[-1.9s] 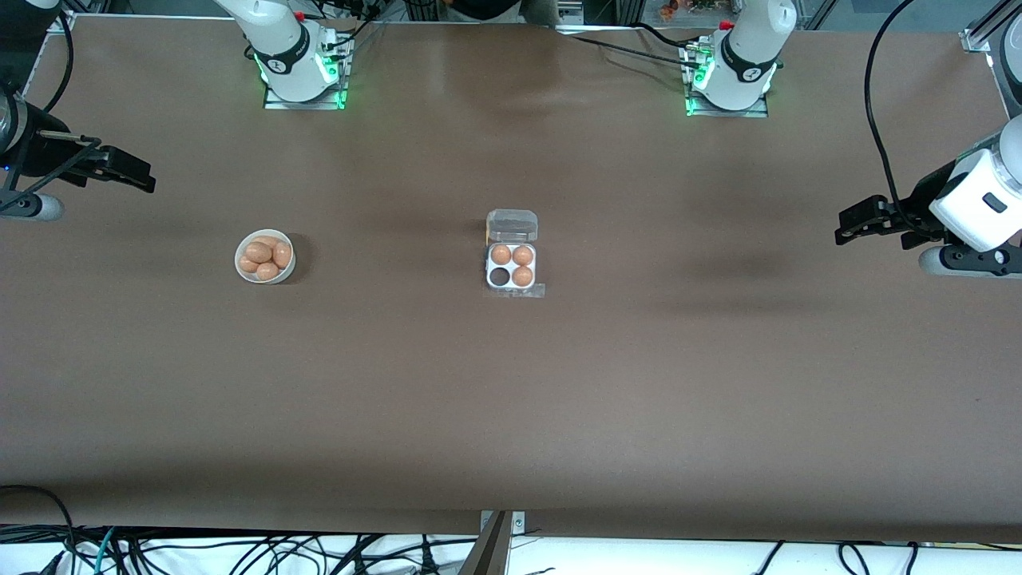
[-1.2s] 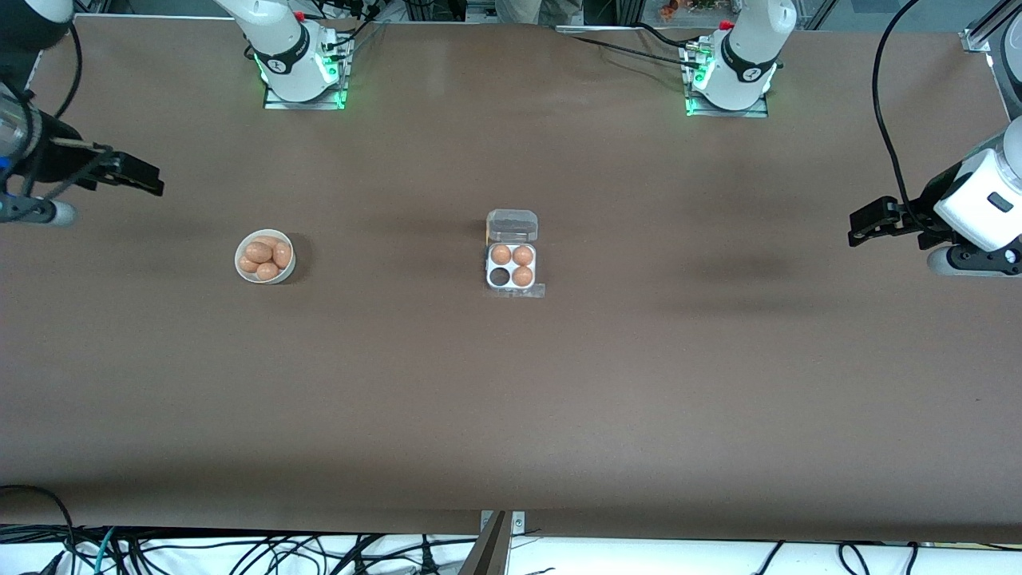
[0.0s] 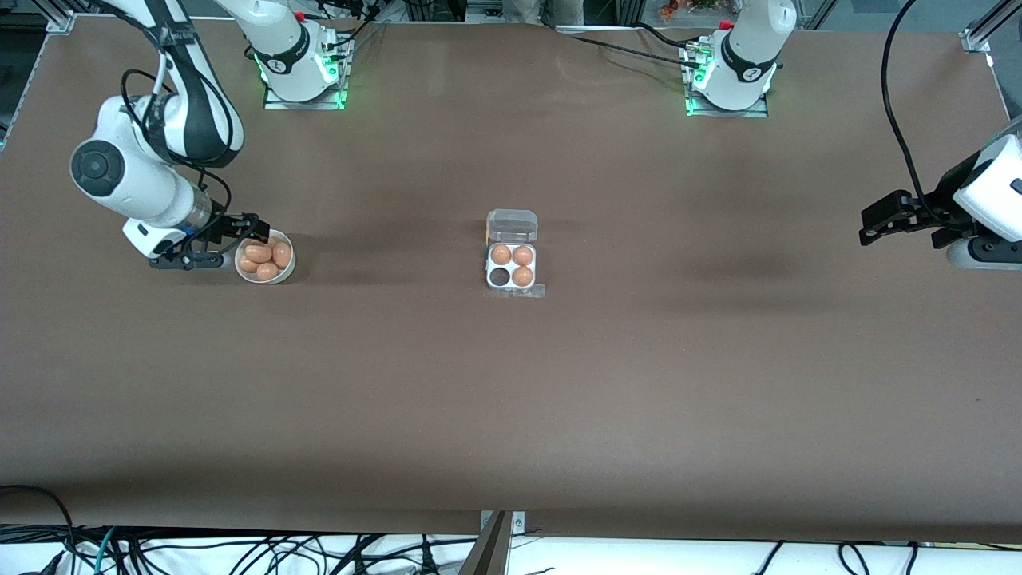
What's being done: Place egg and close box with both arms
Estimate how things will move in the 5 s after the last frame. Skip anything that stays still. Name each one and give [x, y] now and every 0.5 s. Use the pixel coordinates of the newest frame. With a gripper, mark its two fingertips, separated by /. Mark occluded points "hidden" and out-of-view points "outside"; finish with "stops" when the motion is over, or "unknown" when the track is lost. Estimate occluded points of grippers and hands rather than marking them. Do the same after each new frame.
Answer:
brown egg: [259, 252] [259, 252] [259, 252] [259, 252] [242, 241] [182, 201] [148, 169] [296, 217] [423, 267] [479, 284] [494, 282]
robot's right gripper: [221, 240]/[264, 240] [231, 248]/[272, 247] [234, 251]/[275, 250] [247, 253]/[268, 252] [242, 250]/[263, 249] [178, 203]/[204, 202] [114, 153]/[145, 153] [290, 211]/[319, 213] [413, 263]/[438, 263] [467, 278]/[490, 278] [480, 275]/[501, 276]

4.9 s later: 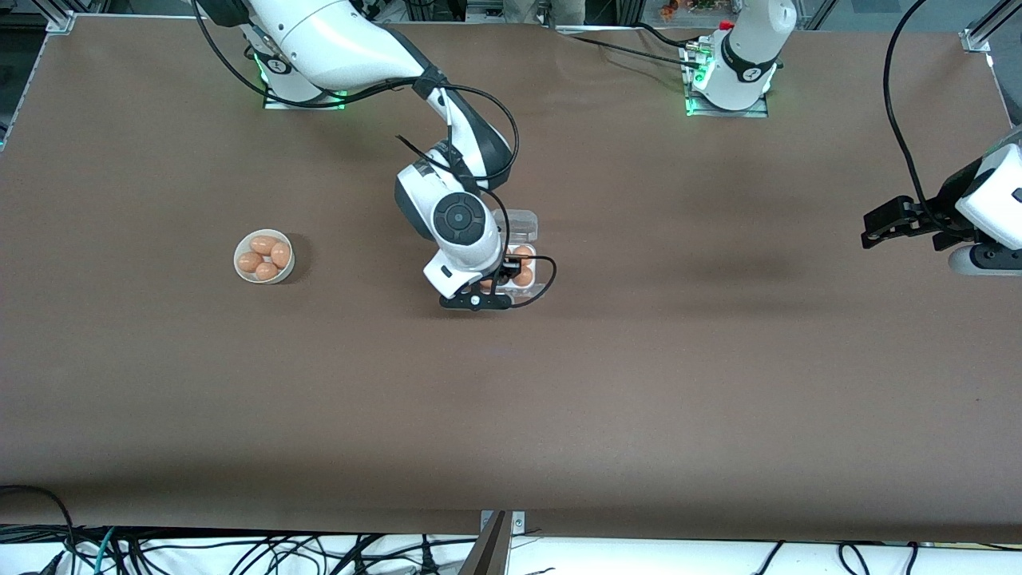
robot's left gripper: [867, 241]/[934, 243] [867, 241]/[934, 243] [850, 239]/[914, 243] [705, 201]/[760, 206] [572, 160]/[589, 160] [511, 178]/[523, 177] [510, 188]/[520, 186] [508, 221]/[512, 220] [536, 263]/[559, 258] [661, 284]/[721, 279] [770, 310]/[837, 307]
robot's right gripper: [477, 276]/[499, 277] [487, 274]/[508, 275] [478, 276]/[518, 278] [449, 272]/[495, 276] [333, 244]/[386, 248] [193, 207]/[248, 209] [136, 207]/[191, 209] [116, 208]/[171, 211] [110, 211]/[164, 214] stops

